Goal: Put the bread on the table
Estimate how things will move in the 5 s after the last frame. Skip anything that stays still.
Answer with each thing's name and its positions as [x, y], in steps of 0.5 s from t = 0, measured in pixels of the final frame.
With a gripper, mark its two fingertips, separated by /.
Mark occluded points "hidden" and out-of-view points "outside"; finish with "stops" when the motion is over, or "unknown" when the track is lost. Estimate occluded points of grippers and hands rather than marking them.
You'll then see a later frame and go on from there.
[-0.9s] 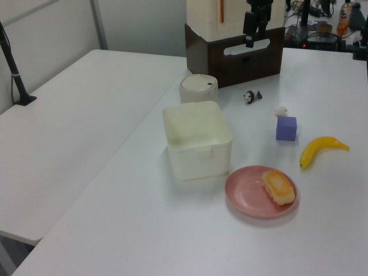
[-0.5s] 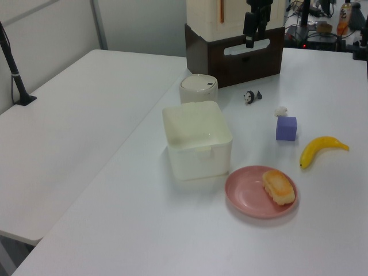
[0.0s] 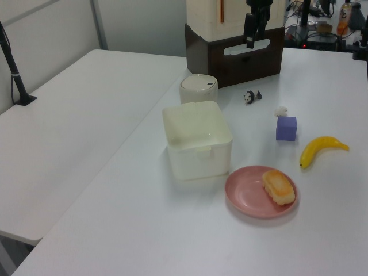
gripper: [261, 38]/[251, 48] [260, 39]/[250, 49] [260, 39]/[250, 50] [259, 51]/[251, 62] [264, 75]/[262, 89] [265, 109]/[268, 126] [278, 133]/[283, 153] [290, 146]/[297, 167] [280, 169]/[285, 191] [276, 167]/[280, 189] [277, 170]/[280, 191]

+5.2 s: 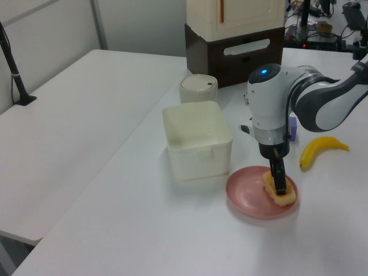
golden bread roll: [279, 189] [278, 188] [262, 166] [251, 129] [249, 113] [247, 124] stops
gripper: [278, 172]/[281, 193] [278, 181]/[279, 187] [260, 160]/[260, 165] [250, 121]/[249, 126] [255, 97]/[254, 101] [257, 97]/[254, 105] [250, 74]/[242, 85] [251, 57]/[242, 67] [253, 49]/[244, 59] [257, 43]/[247, 53] [256, 40]/[246, 49]

